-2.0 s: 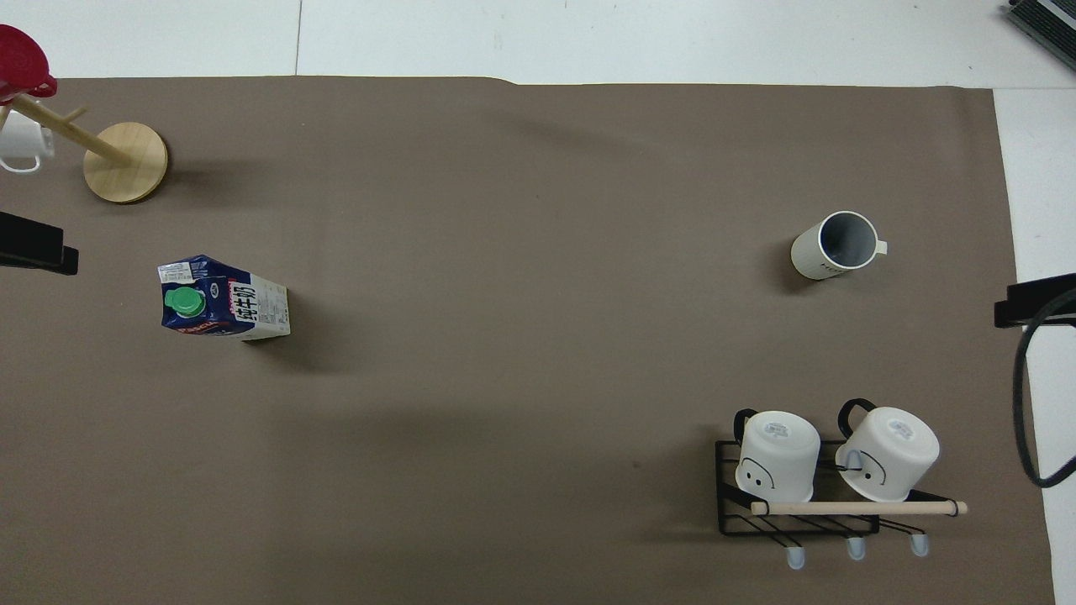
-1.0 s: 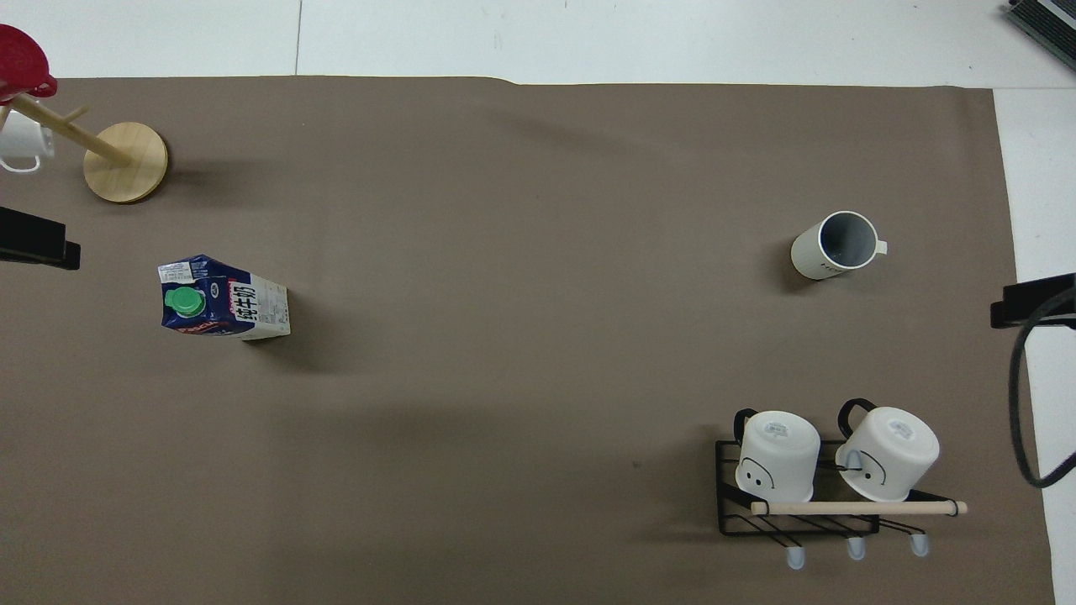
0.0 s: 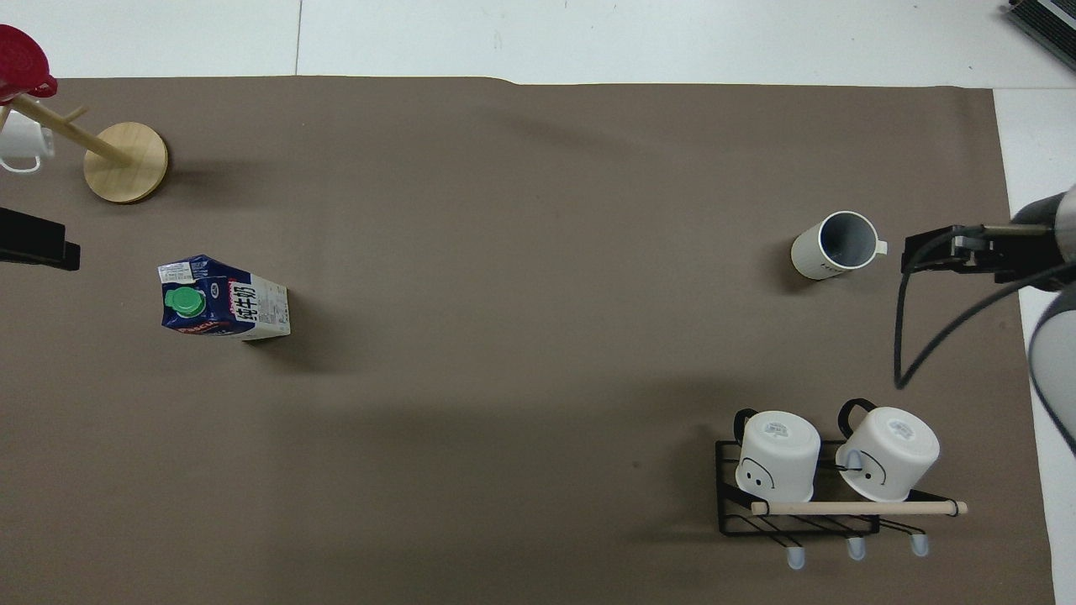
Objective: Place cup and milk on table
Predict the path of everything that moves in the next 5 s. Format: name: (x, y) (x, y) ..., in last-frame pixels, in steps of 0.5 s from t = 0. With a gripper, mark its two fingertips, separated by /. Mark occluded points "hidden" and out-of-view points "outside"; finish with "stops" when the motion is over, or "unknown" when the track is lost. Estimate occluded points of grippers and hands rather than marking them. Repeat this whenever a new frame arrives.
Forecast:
white cup with grey interior: (837, 245) (837, 245) (837, 245) (837, 245) (838, 244) (842, 240) hidden hidden hidden (531, 331) (529, 331)
robot's left gripper: (66, 256)/outside (67, 260)/outside (69, 263)/outside (80, 268)/outside (110, 261)/(12, 265) (155, 263)/(67, 267) stops
robot's right gripper: (993, 264)/(903, 255) (932, 235)/(855, 224) (885, 239)/(820, 226) (865, 256)/(809, 244) (845, 245)/(818, 238) (826, 241)/(824, 241) (774, 262)/(772, 263) (637, 299)/(634, 300) (541, 326)/(538, 327) (511, 342)/(509, 343) (514, 341)/(512, 342)

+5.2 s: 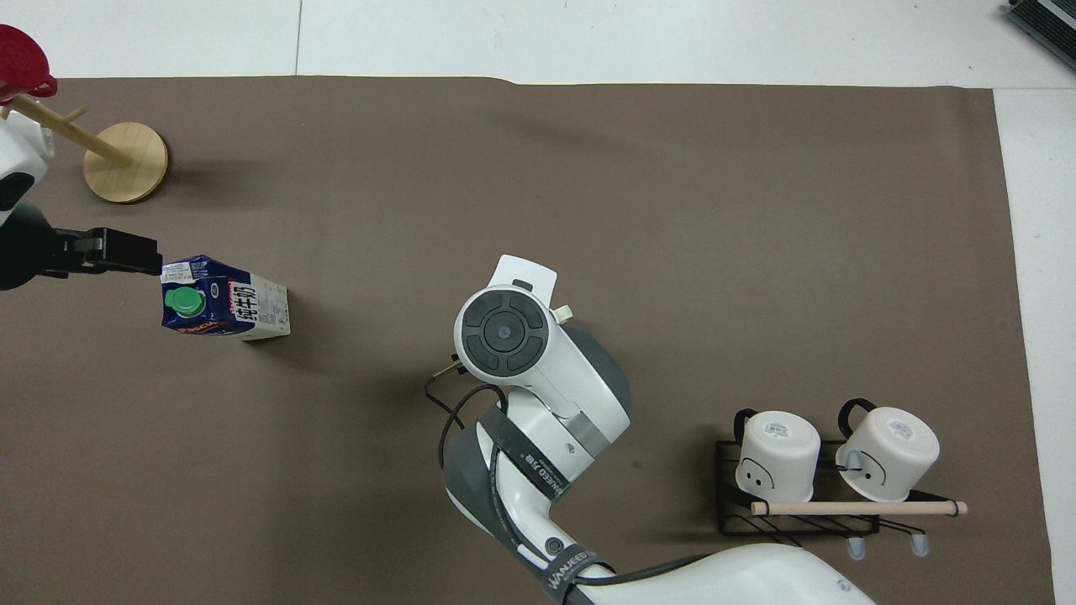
blue milk carton with green cap: (224, 299) (224, 299) (224, 299) (224, 299) (224, 299) (231, 289) (241, 275) (339, 283) (426, 301) stops
robot's left gripper: (150, 262)/(61, 266) (153, 265)/(64, 268) (183, 267)/(101, 270) (211, 269)/(137, 273) (228, 281)/(157, 284) (216, 283)/(183, 285) (226, 263)/(198, 265) (341, 272)/(313, 273) (429, 291)/(402, 293) (438, 291)/(409, 293) (459, 289)/(390, 293)
robot's right gripper: (514, 341)/(508, 344) (535, 323)/(483, 346) (579, 292)/(510, 308) (735, 253)/(657, 253) (924, 263)/(837, 244) outside/(987, 255) outside/(1000, 285) (1072, 302)/(968, 284) stops

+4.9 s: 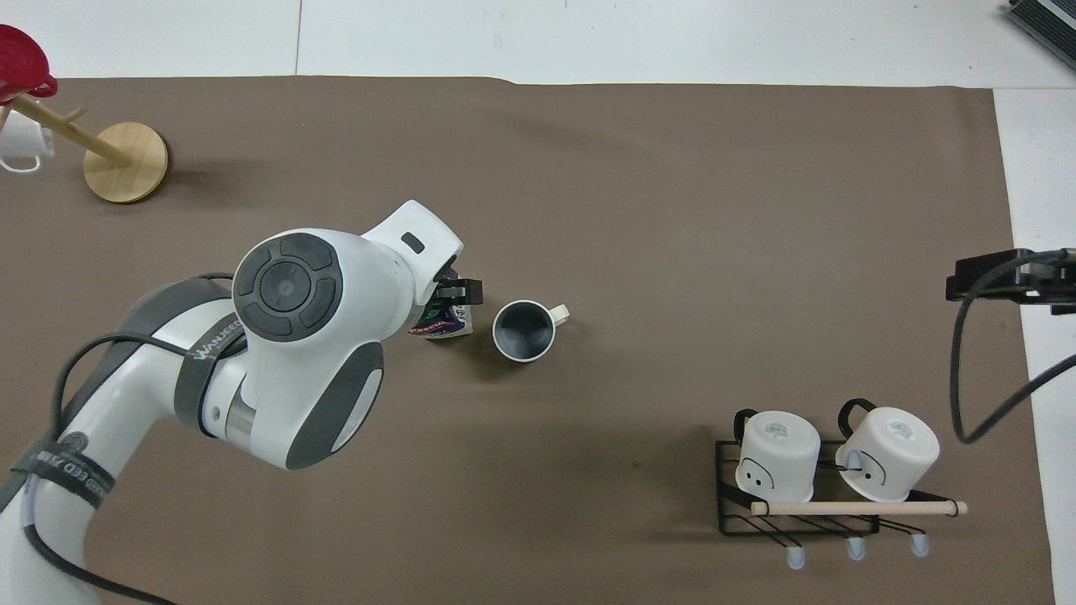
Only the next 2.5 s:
robot's left gripper: (458, 291)/(392, 295) (441, 283)/(367, 289) (345, 279)/(265, 286) (161, 262)/(64, 259) (82, 238)/outside (72, 257)/outside

